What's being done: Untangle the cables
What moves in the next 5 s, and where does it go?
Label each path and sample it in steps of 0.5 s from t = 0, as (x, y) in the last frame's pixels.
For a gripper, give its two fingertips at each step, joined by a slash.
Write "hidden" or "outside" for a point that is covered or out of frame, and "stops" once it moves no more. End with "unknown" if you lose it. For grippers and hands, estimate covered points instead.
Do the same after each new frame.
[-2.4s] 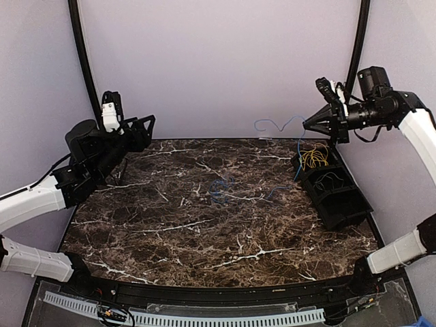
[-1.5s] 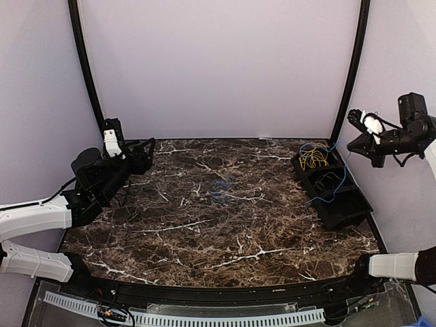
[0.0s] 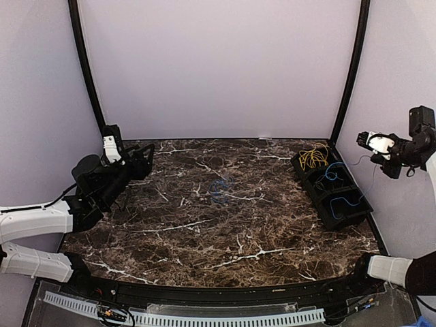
blue cable: (348, 186) (347, 198) (346, 205) (343, 207) stops
robot's left gripper: (139, 146)/(153, 145) (140, 151)/(155, 150) (144, 155)/(159, 154) (149, 158)/(162, 157) (160, 164)/(174, 164) (195, 185)/(205, 186) (205, 196)/(214, 198) (210, 197)/(214, 198) (213, 200)/(214, 200) (198, 208)/(202, 210) (198, 204)/(208, 209)
robot's right gripper: (373, 159)/(373, 159) (369, 186)/(369, 186) (367, 194)/(368, 193) (348, 196)/(348, 195) (348, 206)/(350, 202) (353, 192)/(358, 175) (340, 192)/(345, 176) (325, 193)/(329, 177) (297, 194)/(300, 180) (247, 184)/(250, 172) (234, 177)/(237, 166)

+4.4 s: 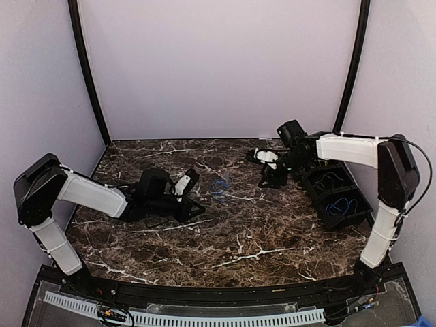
blue cable: (221, 189) (221, 189) (221, 189) (217, 188) (215, 180) (214, 173) (214, 171) (213, 169) (274, 178) (341, 194) (336, 198)
robot's left gripper: (203, 209)/(204, 210) (195, 206)/(205, 211) (206, 200)/(215, 204) (216, 195)/(216, 196) (197, 194)/(198, 194) (131, 155)/(132, 155) (78, 124)/(79, 124) (143, 149)/(144, 149) (230, 150)/(230, 151) (321, 180)/(322, 181) (322, 191)/(322, 191)
robot's right gripper: (260, 186)/(262, 174) (235, 179)/(239, 167) (225, 180)/(227, 169) (225, 177)/(225, 177) (241, 176)/(241, 176) (258, 173)/(258, 172) (260, 174)/(261, 173) (272, 144)/(273, 144) (336, 146)/(336, 146) (379, 168)/(379, 168) (359, 201)/(362, 193)

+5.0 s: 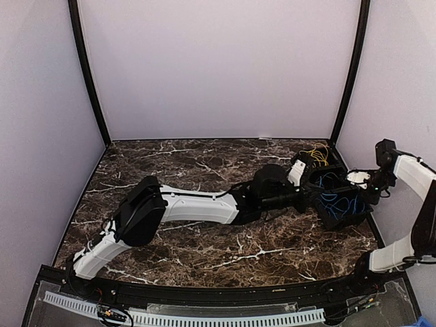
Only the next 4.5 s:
blue cable: (336, 198) (335, 200) (335, 200) (334, 201) (333, 202) (338, 203) (341, 205) (340, 207) (343, 207) (344, 207)
robot's left gripper: (322, 191)/(322, 191) (320, 190)/(320, 190) (320, 190)/(320, 191) (320, 191)/(321, 192) (320, 191)/(320, 191) (306, 195)/(314, 201) (281, 196)/(290, 201) (263, 190)/(273, 195) (205, 169)/(223, 175) (158, 149)/(180, 153)
robot's right gripper: (359, 201)/(362, 193) (354, 192)/(360, 178) (333, 193)/(337, 180) (330, 195)/(332, 186) (329, 202)/(331, 192) (336, 195)/(336, 195) (349, 198)/(350, 198) (348, 208)/(351, 200) (356, 177)/(360, 163) (309, 136)/(325, 124)

